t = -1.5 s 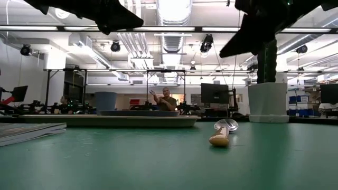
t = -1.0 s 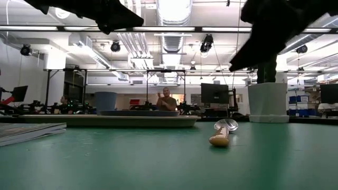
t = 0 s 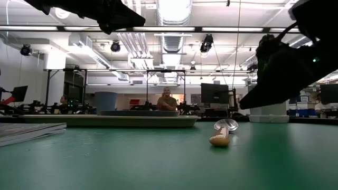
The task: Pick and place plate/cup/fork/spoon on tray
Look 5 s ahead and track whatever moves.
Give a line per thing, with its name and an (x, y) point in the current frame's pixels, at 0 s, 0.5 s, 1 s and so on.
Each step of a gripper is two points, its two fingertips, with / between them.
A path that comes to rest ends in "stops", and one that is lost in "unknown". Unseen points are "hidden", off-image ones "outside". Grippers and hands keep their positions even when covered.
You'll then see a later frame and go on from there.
metal spoon with wooden handle: (223, 132) (239, 132) (255, 132) (258, 132) (258, 132) (258, 132) (256, 126) (239, 109) (208, 100) (190, 108) (188, 113)
robot's right gripper: (233, 100)/(234, 105) (214, 125)/(218, 126) (210, 118)/(213, 119) (219, 80)/(220, 86) (234, 91)/(236, 97) (221, 131)/(230, 133) (226, 139)/(228, 139) (220, 99)/(221, 100) (193, 96)/(195, 97) (182, 105)/(183, 107) (178, 106)/(181, 108)

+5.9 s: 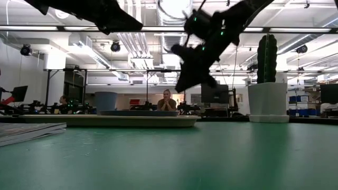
robot's left gripper: (140, 27)/(141, 26) (114, 22)/(114, 21) (90, 29)/(90, 29) (82, 33)/(82, 33) (83, 37)/(83, 37) (84, 43)/(84, 43) (86, 52)/(86, 52) (87, 61)/(87, 61) (86, 71)/(86, 71) (86, 79)/(86, 79) (85, 86)/(85, 86)
robot's right gripper: (171, 86)/(172, 87) (189, 60)/(189, 61) (226, 55)/(226, 56) (250, 48)/(249, 49) (261, 41)/(261, 41) (277, 30)/(277, 30) (288, 24)/(288, 24) stops

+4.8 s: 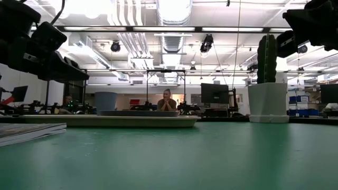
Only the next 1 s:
robot's left gripper: (85, 83)/(85, 83) (84, 89)/(84, 89) (82, 96)/(82, 96)

